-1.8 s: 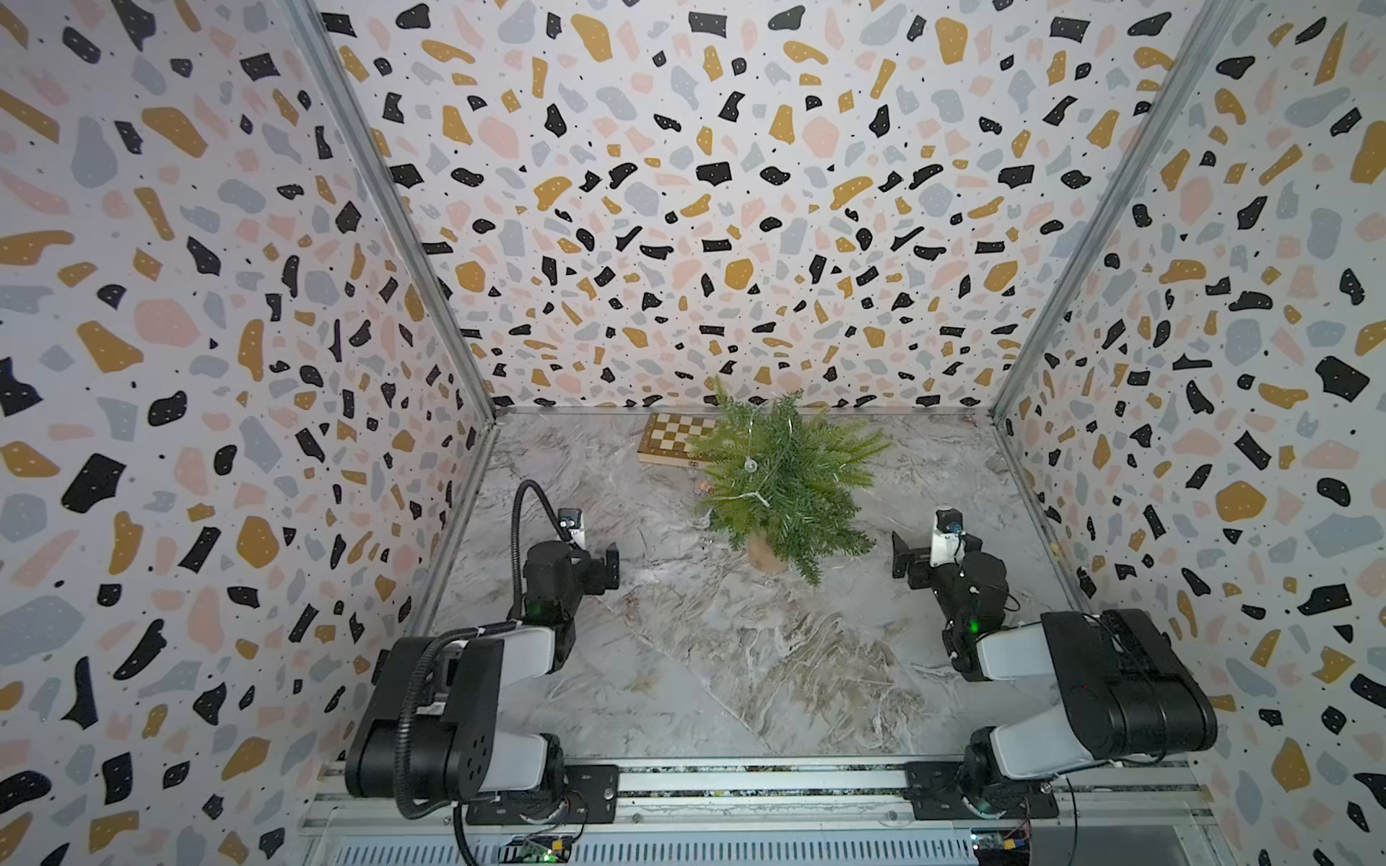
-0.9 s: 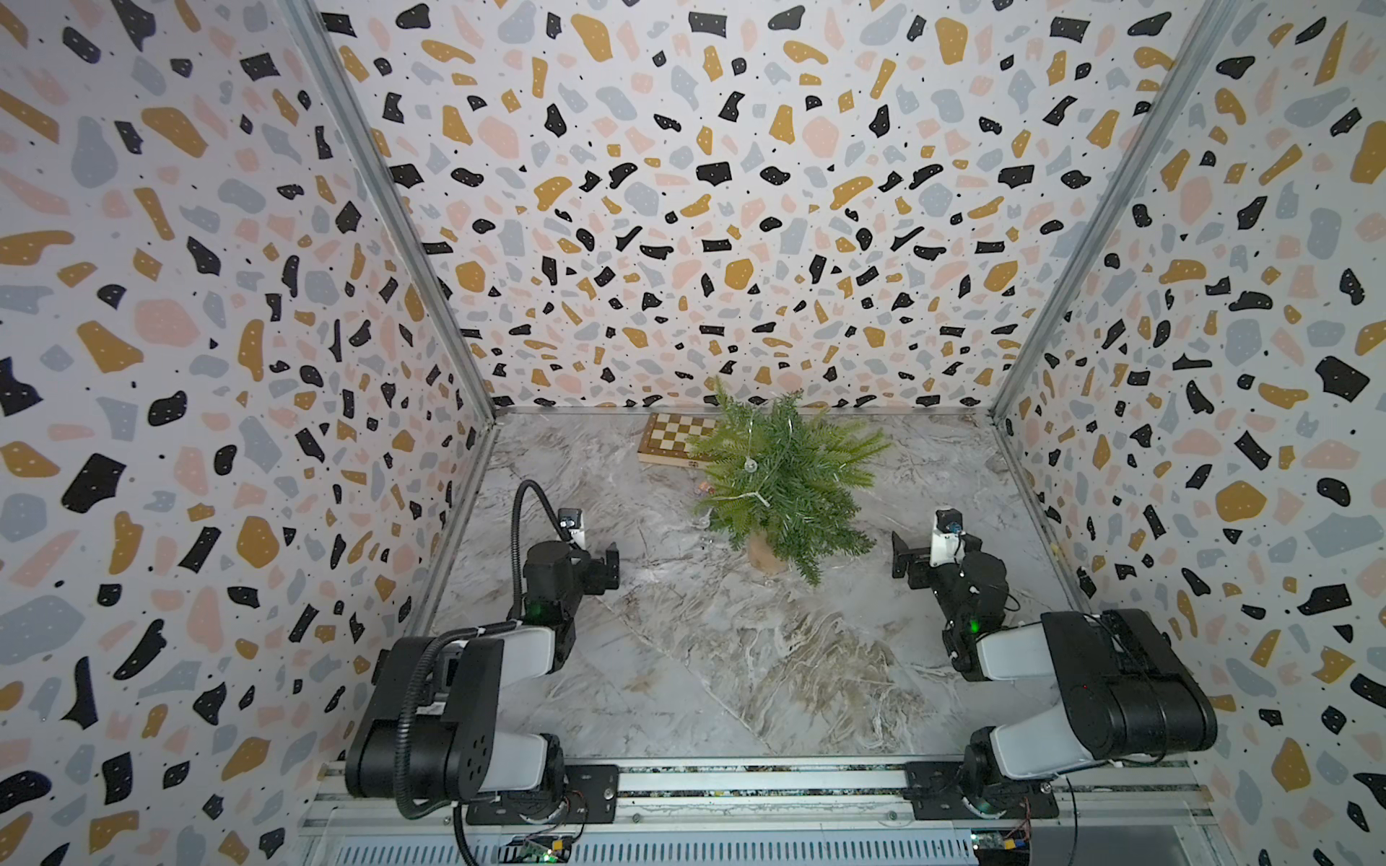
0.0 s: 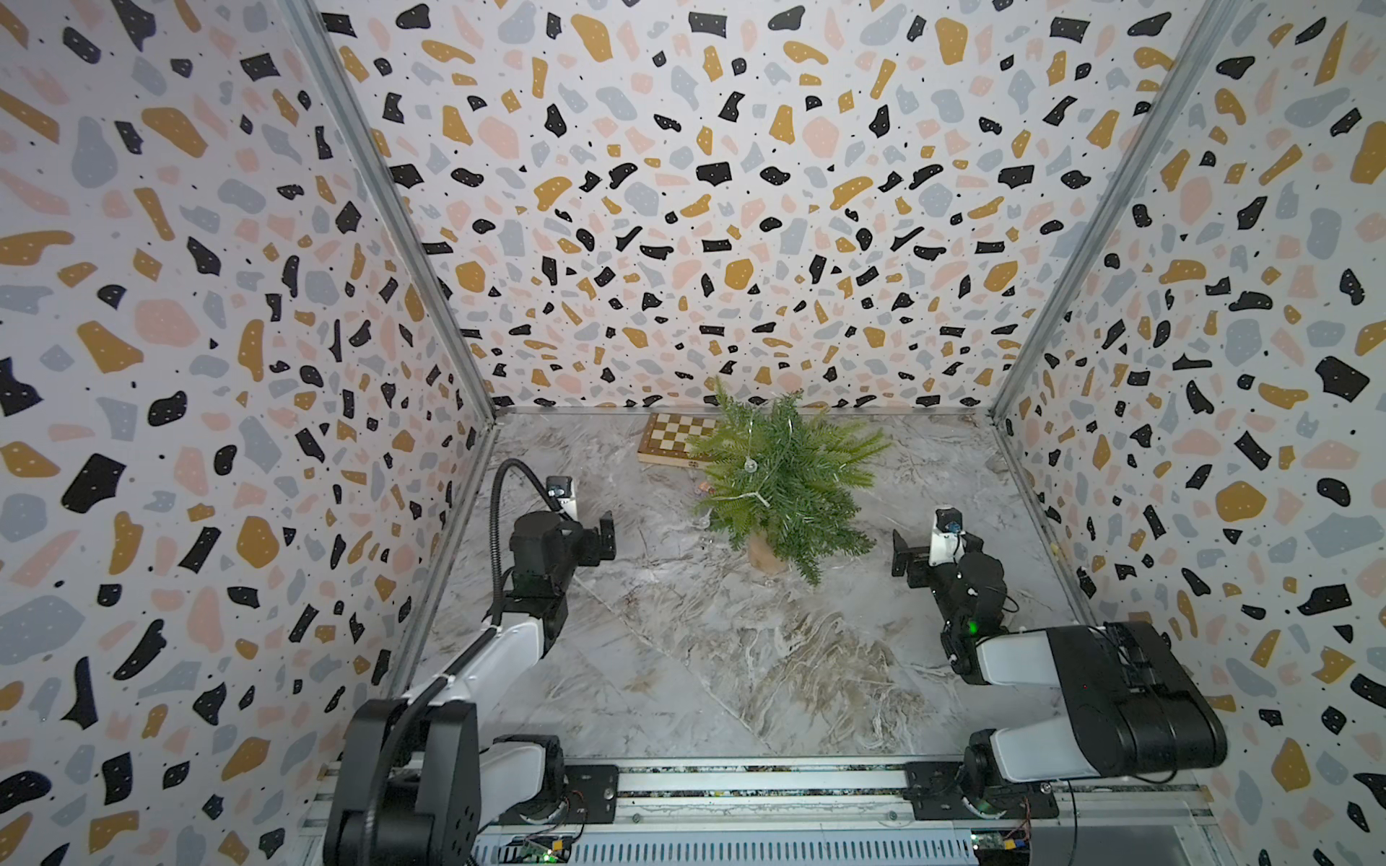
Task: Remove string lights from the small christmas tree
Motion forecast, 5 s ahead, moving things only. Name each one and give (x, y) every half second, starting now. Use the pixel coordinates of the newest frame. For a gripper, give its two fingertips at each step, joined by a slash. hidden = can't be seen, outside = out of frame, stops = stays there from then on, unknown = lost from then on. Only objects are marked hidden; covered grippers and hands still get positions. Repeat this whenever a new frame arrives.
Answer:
robot's left gripper: (554, 516)/(608, 518) (565, 497)/(612, 490) (636, 505)/(666, 518) (706, 487)/(723, 502) (738, 461)/(752, 474) (745, 448)/(758, 459) (755, 451)/(757, 452) (747, 452)/(747, 452) (745, 414)/(746, 414) (745, 375)/(745, 375) (775, 352)/(775, 352)
robot's right gripper: (897, 531)/(951, 527) (913, 480)/(964, 494) (890, 478)/(930, 477) (834, 519)/(859, 487) (823, 527)/(848, 495) (817, 527)/(842, 496) (817, 525)/(843, 494) (817, 526)/(844, 495) (818, 525)/(845, 495) (820, 520)/(849, 492) (819, 487)/(854, 464)

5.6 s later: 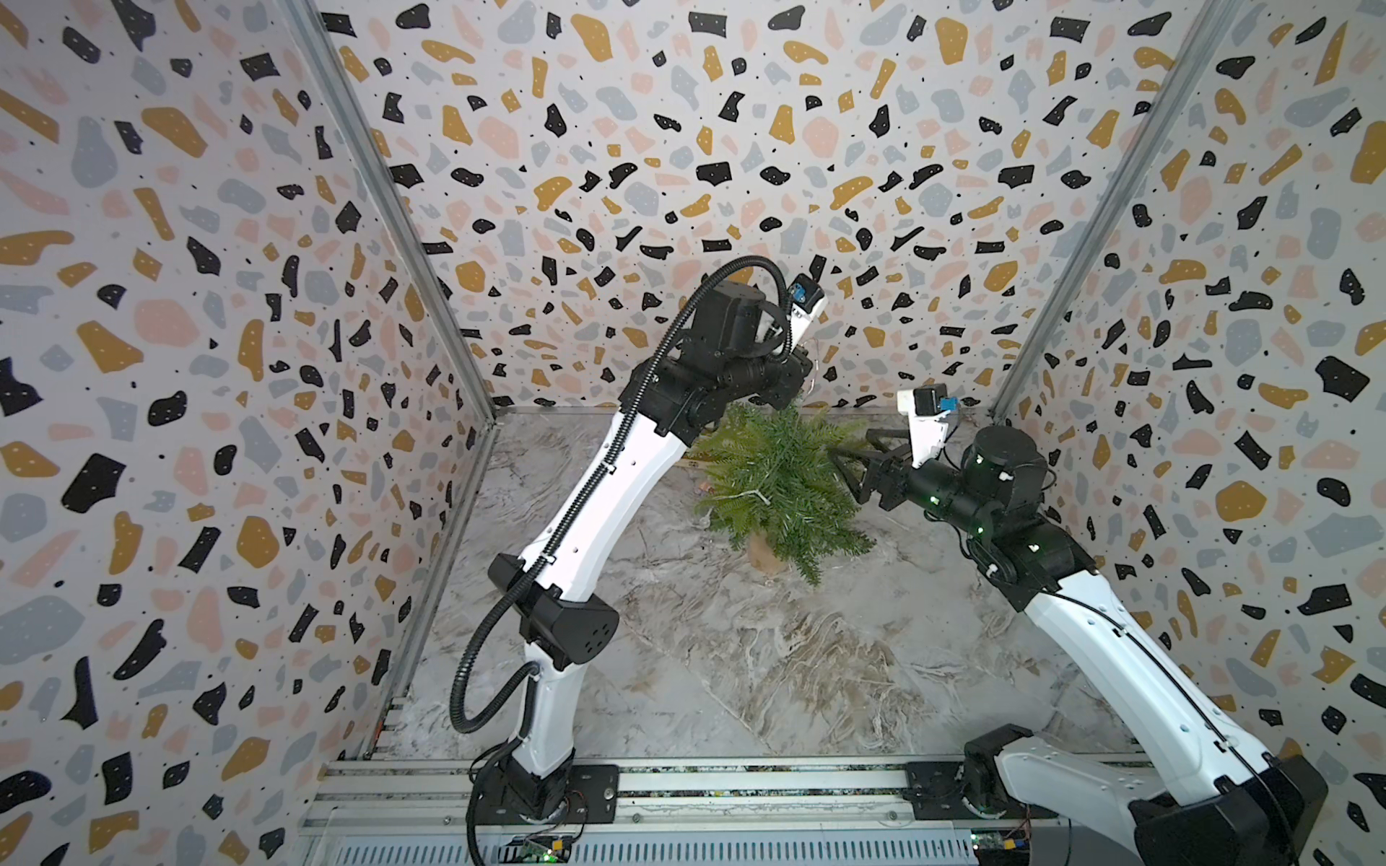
thin wire string lights: (762, 459) (769, 461) (777, 466) (773, 464) (750, 460) (721, 463) (683, 458) (649, 451) (637, 434) (633, 419) (644, 402)
robot's left gripper: (812, 352)/(812, 352) (834, 359)/(834, 359) (822, 370)/(822, 370) (787, 383)/(787, 383) (716, 391)/(716, 391) (641, 403)/(641, 403) (590, 391)/(590, 391) (552, 362)/(552, 362) (536, 322)/(536, 322) (552, 309)/(552, 309) (580, 293)/(580, 293)
robot's right gripper: (829, 451)/(864, 435) (830, 440)/(865, 422) (835, 461)/(864, 434) (796, 506)/(819, 464) (793, 510)/(816, 469) (787, 516)/(810, 475) (770, 529)/(790, 488) (763, 532)/(783, 492) (764, 527)/(785, 487) (763, 517)/(786, 478) (765, 475)/(793, 438)

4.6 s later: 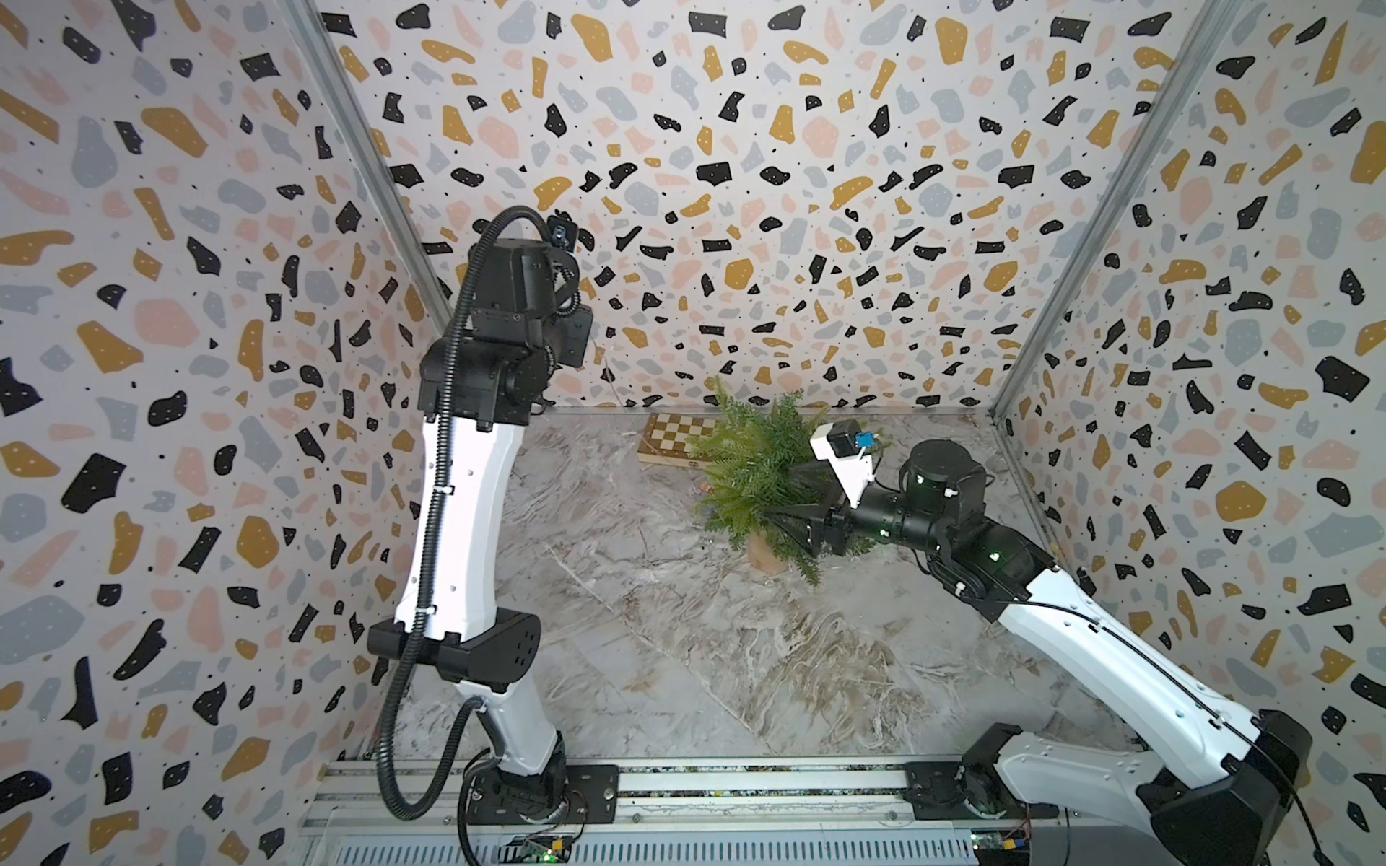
thin wire string lights: (632, 416) (648, 398) (680, 386) (712, 377) (737, 379) (747, 382) (755, 385) (761, 385) stops
robot's left gripper: (556, 303)/(556, 303) (589, 281)/(589, 281) (653, 262)/(654, 262) (697, 250)/(697, 250) (743, 274)/(744, 274) (755, 276)/(755, 276) (776, 283)/(776, 283) (780, 288)/(780, 288) (775, 297)/(775, 297) (759, 304)/(787, 317) (741, 303)/(781, 322)
robot's right gripper: (763, 513)/(787, 473) (777, 450)/(806, 418) (814, 366)/(847, 342) (811, 321)/(839, 300) (772, 342)/(796, 319) (761, 343)/(779, 318) (756, 341)/(772, 320) (759, 333)/(767, 324) (766, 327)/(767, 326) (770, 326)/(770, 325) (778, 317)/(779, 316)

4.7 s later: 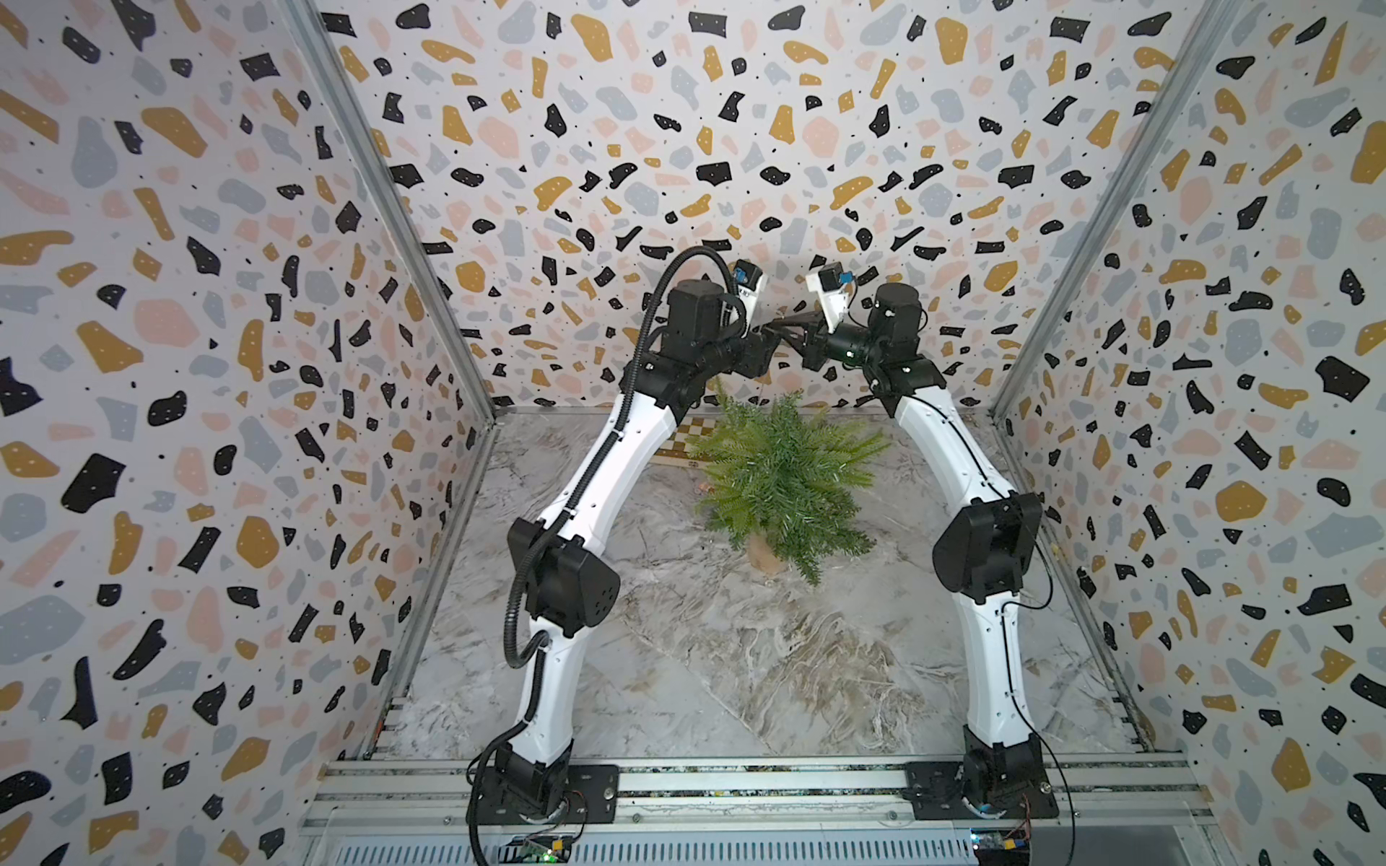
thin wire string lights: (767, 385) (774, 383) (780, 381) (794, 376) (810, 371) (829, 363) (848, 359) (859, 356) (847, 359) (851, 378) (858, 397)
robot's left gripper: (752, 318)/(785, 334) (735, 302)/(778, 325) (674, 350)/(716, 364) (642, 412)/(683, 423) (640, 431)/(681, 442) (639, 437)/(679, 447) (637, 441)/(677, 451) (636, 442)/(677, 453) (635, 443)/(675, 453) (633, 446)/(674, 457) (636, 455)/(676, 466)
robot's right gripper: (772, 323)/(772, 322) (781, 316)/(782, 315) (786, 314)/(787, 314) (811, 303)/(812, 303) (832, 295)/(833, 295) (863, 279)/(864, 278) (895, 270)/(896, 270) (903, 270)/(904, 270) (874, 275)/(875, 275) (915, 282)/(916, 283) (892, 333)/(893, 333)

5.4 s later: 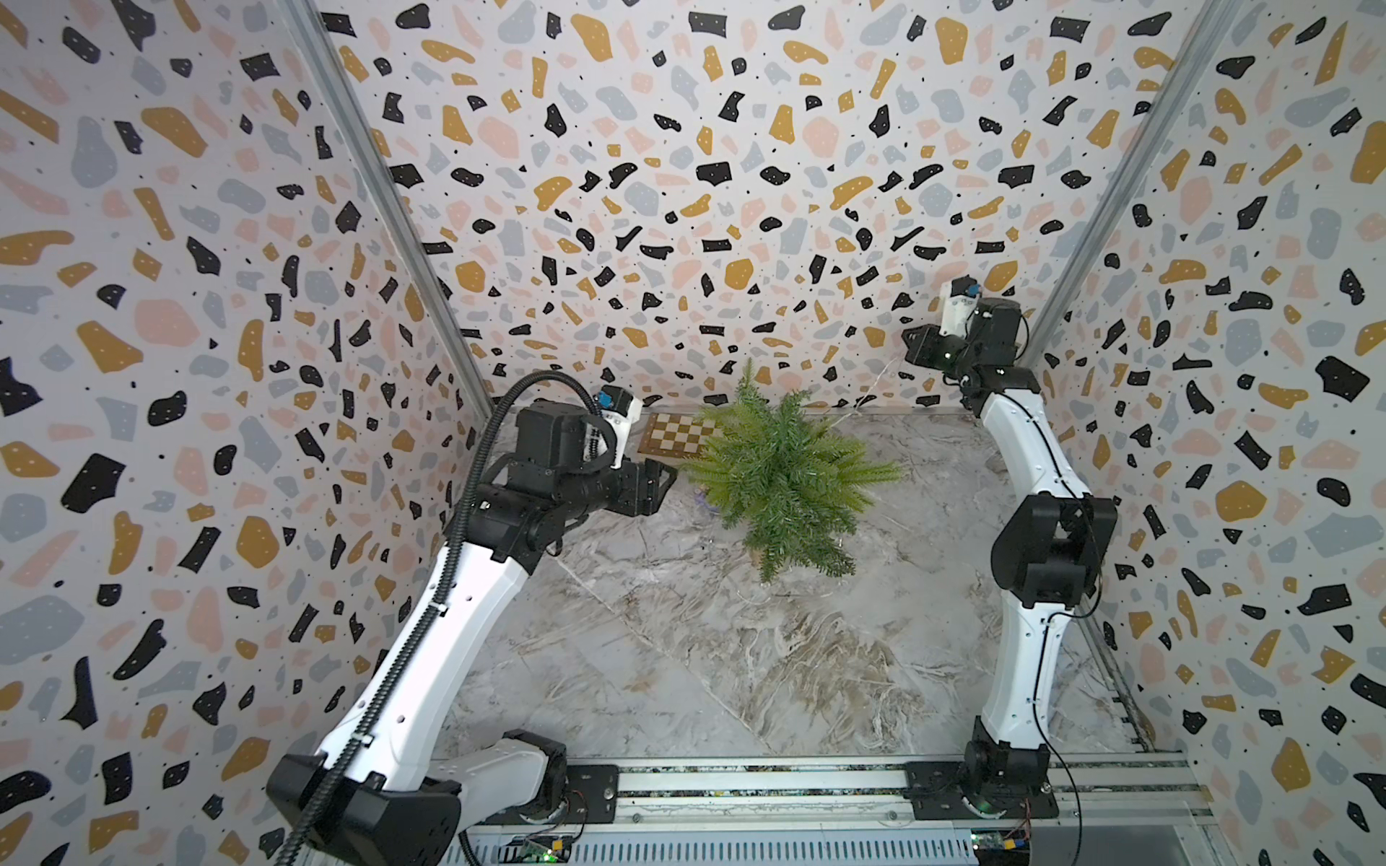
thin wire string lights: (860, 401) (866, 368) (870, 358) (872, 352) (874, 357) (895, 358) (898, 361) (897, 363) (897, 360) (902, 366) (922, 383)
robot's right gripper: (904, 330)/(905, 330) (917, 270)/(918, 270) (914, 242)/(915, 242) (921, 234)/(922, 233) (928, 251)/(929, 251) (966, 236)/(968, 236) (965, 233)/(966, 232) (959, 234)/(960, 234) (955, 206)/(957, 206) (968, 217)/(970, 217) (1007, 225)/(1009, 225)

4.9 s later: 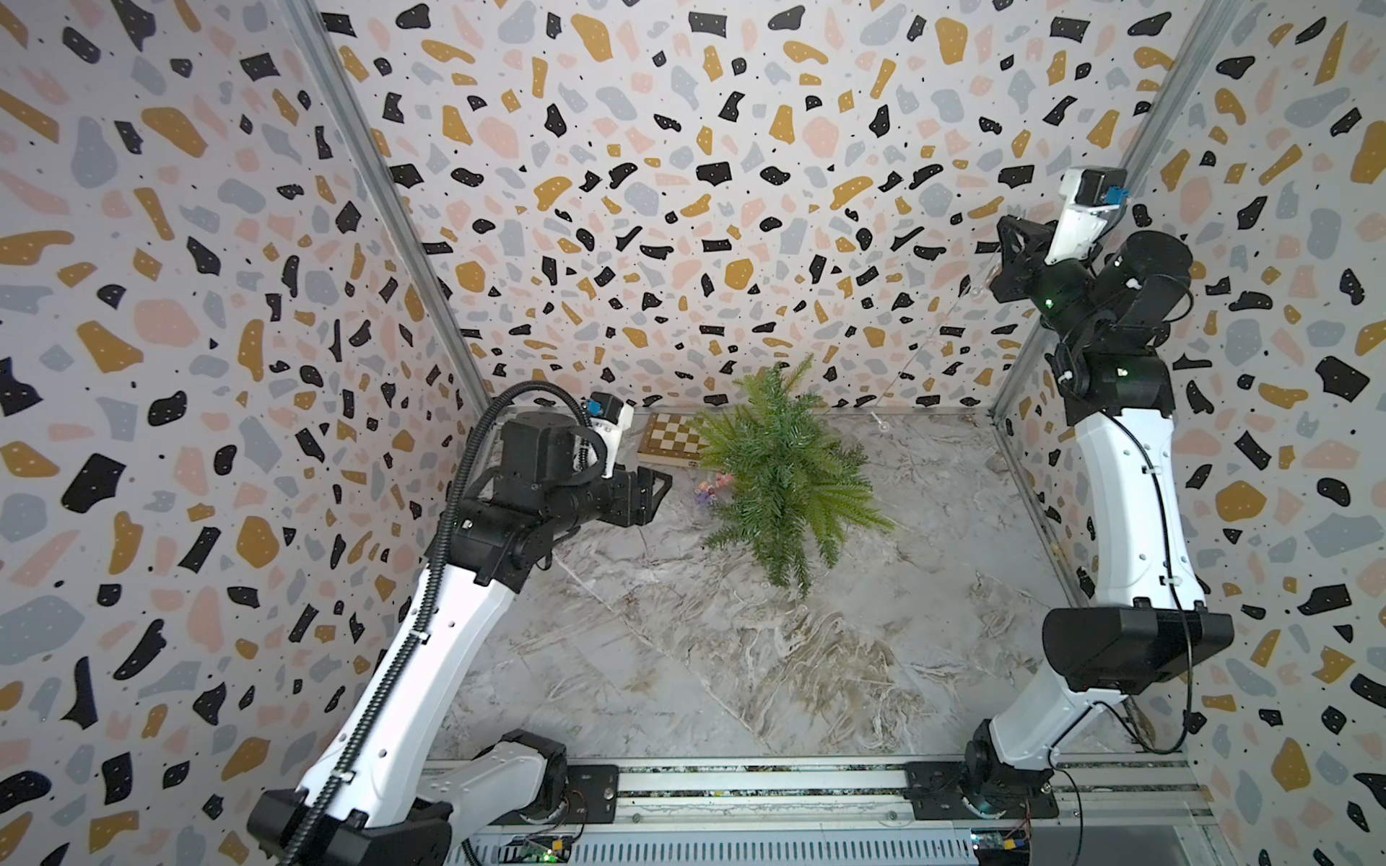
thin wire string lights: (920, 381) (935, 397) (936, 412) (927, 454) (918, 485) (909, 491) (905, 491) (902, 493) (897, 494) stops
robot's right gripper: (1003, 220)/(1005, 220) (1026, 241)/(1028, 241) (1031, 243)/(1032, 243) (992, 387)/(994, 387) (992, 449)/(993, 450) (955, 455)/(968, 463) (938, 434)/(955, 453) (871, 466)/(873, 496) (840, 468)/(838, 499) (829, 468)/(828, 482) (829, 454)/(829, 454)

